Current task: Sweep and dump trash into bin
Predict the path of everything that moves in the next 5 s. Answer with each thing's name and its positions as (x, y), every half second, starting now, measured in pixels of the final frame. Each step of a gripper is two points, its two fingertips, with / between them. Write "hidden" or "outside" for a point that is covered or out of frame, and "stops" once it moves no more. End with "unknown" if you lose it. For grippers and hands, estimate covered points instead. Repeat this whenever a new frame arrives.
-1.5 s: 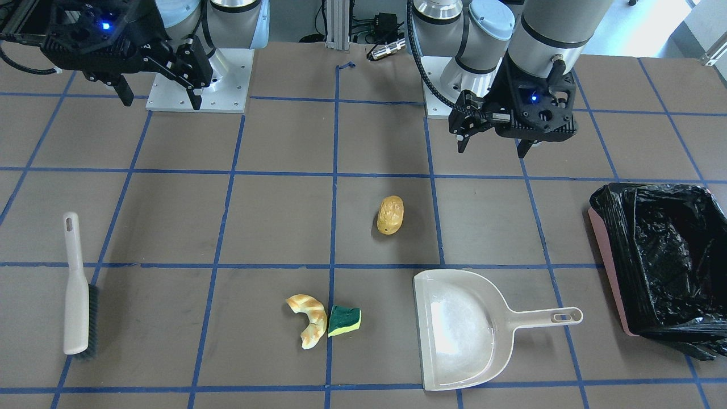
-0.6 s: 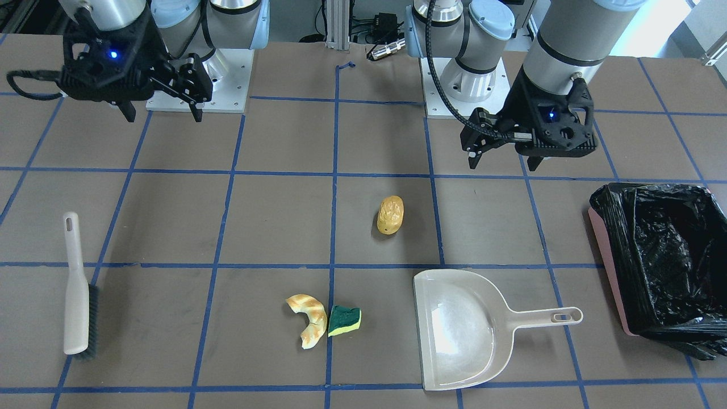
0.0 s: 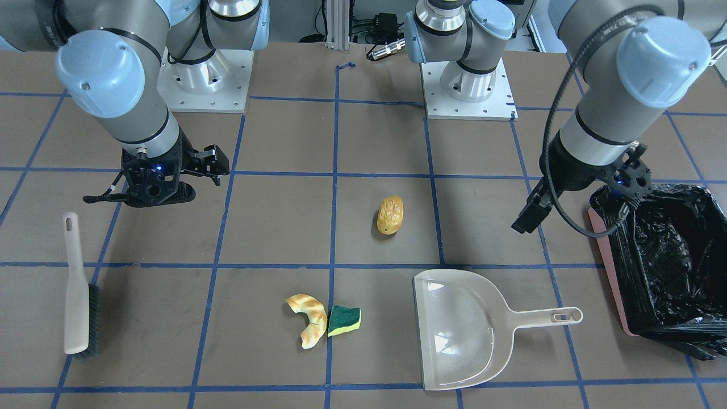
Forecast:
white hand brush: (77, 291) (77, 291) (77, 291) (77, 291) (77, 291) (77, 291) (93, 286) (109, 281) (159, 271) (220, 263) (288, 275)
white dustpan: (475, 326) (475, 326) (475, 326) (475, 326) (475, 326) (475, 326) (472, 326) (469, 326) (456, 328) (443, 331) (442, 332)
curved croissant: (309, 319) (309, 319) (309, 319) (309, 319) (309, 319) (309, 319) (309, 319) (309, 319) (309, 319) (315, 321) (362, 335)
green and yellow sponge: (344, 320) (344, 320) (344, 320) (344, 320) (344, 320) (344, 320) (344, 320) (344, 320) (344, 320) (349, 320) (384, 320)
robot's left gripper: (538, 194)/(517, 229) (534, 251)/(539, 295) (534, 288)/(542, 333) (551, 300)/(563, 345) (549, 302)/(562, 347) (544, 298)/(555, 340) (545, 312)/(549, 328) (547, 316)/(551, 332) (526, 322)/(527, 338) (512, 322)/(515, 339) (510, 323)/(513, 339)
robot's right gripper: (215, 180)/(165, 186) (152, 189)/(105, 204) (91, 209)/(45, 227) (87, 215)/(46, 231) (93, 219)/(56, 233) (89, 222)/(62, 233) (81, 224)/(67, 229) (104, 210)/(90, 213) (177, 198)/(163, 197) (247, 199)/(234, 196) (320, 220)/(308, 219)

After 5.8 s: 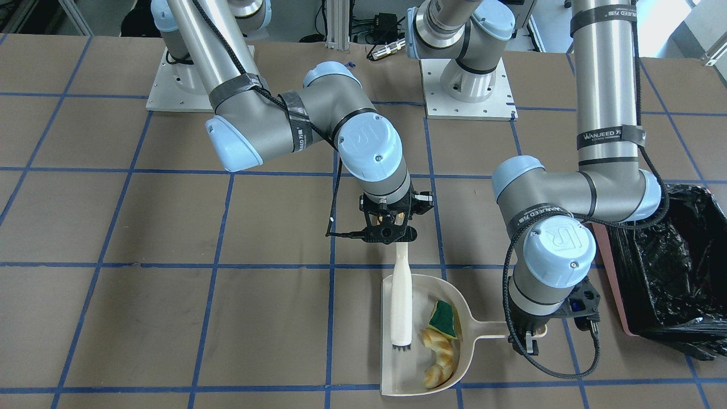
white hand brush: (401, 295) (343, 257) (284, 219) (302, 186) (333, 170) (352, 177) (363, 183) (375, 190) (324, 199) (244, 223) (157, 254)
white dustpan: (440, 334) (458, 309) (475, 284) (470, 251) (461, 230) (459, 229) (457, 231) (456, 232) (460, 226) (517, 219) (598, 214)
yellow potato: (390, 215) (390, 215) (390, 215) (390, 215) (390, 215) (395, 215) (413, 217) (431, 219) (441, 212) (496, 204) (574, 197)
curved croissant: (440, 358) (456, 333) (473, 308) (467, 275) (458, 253) (457, 252) (456, 253) (456, 255) (460, 252) (516, 247) (595, 242)
green and yellow sponge: (443, 319) (462, 297) (481, 275) (475, 244) (467, 223) (465, 223) (465, 224) (465, 225) (470, 218) (526, 212) (606, 208)
robot's left gripper: (510, 324)/(513, 340) (532, 321)/(533, 338) (556, 294)/(556, 309) (540, 250)/(539, 264) (526, 231)/(526, 244) (522, 232)/(522, 245) (523, 234)/(523, 247) (522, 235)/(522, 248) (528, 231)/(528, 246) (605, 232)/(607, 248) (712, 222)/(716, 238)
robot's right gripper: (409, 214)/(396, 214) (356, 197)/(343, 196) (305, 155)/(292, 151) (345, 124)/(335, 117) (377, 123)/(367, 118) (404, 131)/(393, 130) (442, 130)/(431, 129) (422, 136)/(411, 133) (340, 139)/(329, 135) (260, 171)/(247, 167) (165, 189)/(150, 186)

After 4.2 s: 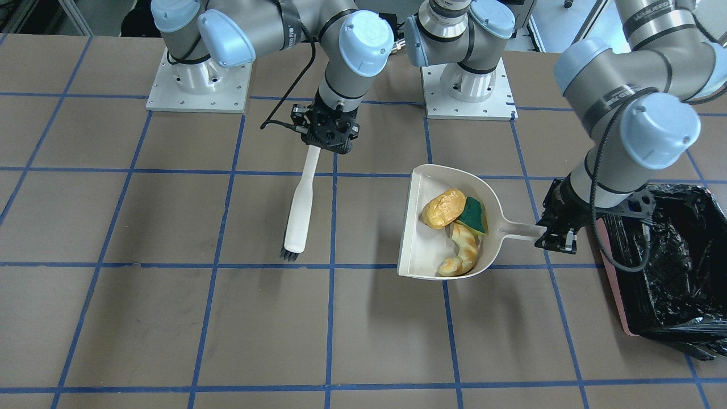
white hand brush: (302, 202) (216, 233) (132, 263) (96, 273) (77, 282) (83, 289) (80, 293) (79, 294) (85, 289) stops
white dustpan: (462, 223) (543, 217) (623, 213) (685, 220) (721, 235) (719, 261) (721, 278) (722, 283) (720, 267) (716, 266) (711, 268)
yellow potato: (443, 209) (521, 202) (599, 196) (667, 202) (709, 217) (701, 236) (666, 231) (641, 228) stops
curved croissant: (462, 250) (541, 245) (619, 241) (685, 243) (725, 256) (723, 275) (713, 267) (693, 255) (654, 235) stops
green and yellow sponge: (473, 215) (552, 211) (627, 207) hidden hidden hidden hidden hidden hidden (666, 298) hidden
robot's left gripper: (542, 231)/(542, 246) (643, 230)/(646, 247) outside outside outside outside outside outside outside outside outside
robot's right gripper: (316, 146)/(304, 143) (227, 180)/(214, 176) (141, 193)/(126, 191) (102, 201)/(88, 200) (105, 211)/(91, 211) (107, 219)/(93, 219) (103, 224)/(90, 225) (101, 226)/(87, 226) (104, 225)/(57, 225) (69, 197)/(15, 196) (26, 134)/outside

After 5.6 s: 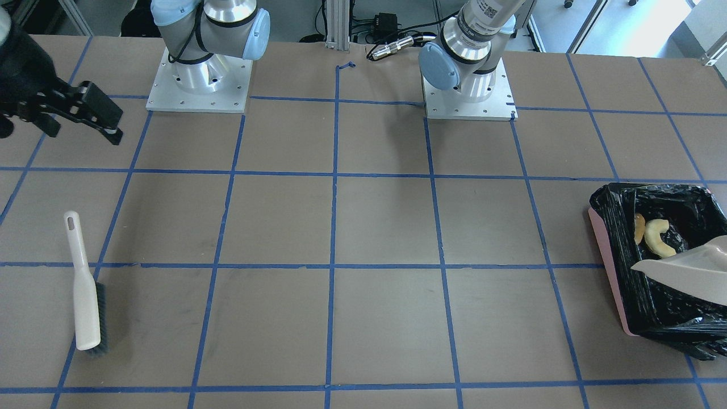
white dustpan: (704, 273) (632, 290) (559, 307) (519, 313) (489, 316) (476, 321) (476, 328) (476, 335) (478, 336) (481, 331) (483, 327)
robot's left gripper: outside outside (673, 316)/(676, 332) (575, 306)/(578, 322) (549, 304)/(552, 320) (552, 321)/(556, 337) (551, 324)/(555, 341) (549, 324)/(554, 340) (549, 319)/(554, 336) (559, 308)/(564, 327) (546, 307)/(549, 326)
robot's right gripper: (115, 139)/(57, 131) (185, 132)/(128, 122) (184, 131)/(125, 123) (196, 140)/(138, 133) stops

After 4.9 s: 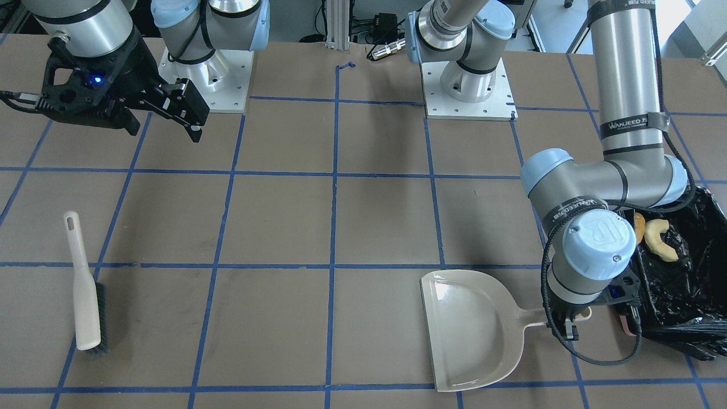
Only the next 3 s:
robot's left gripper: (549, 307)/(553, 325) (556, 305)/(552, 328) (587, 294)/(556, 327) (572, 265)/(525, 283) (557, 224)/(507, 235) (552, 191)/(495, 189) (542, 172)/(485, 166)

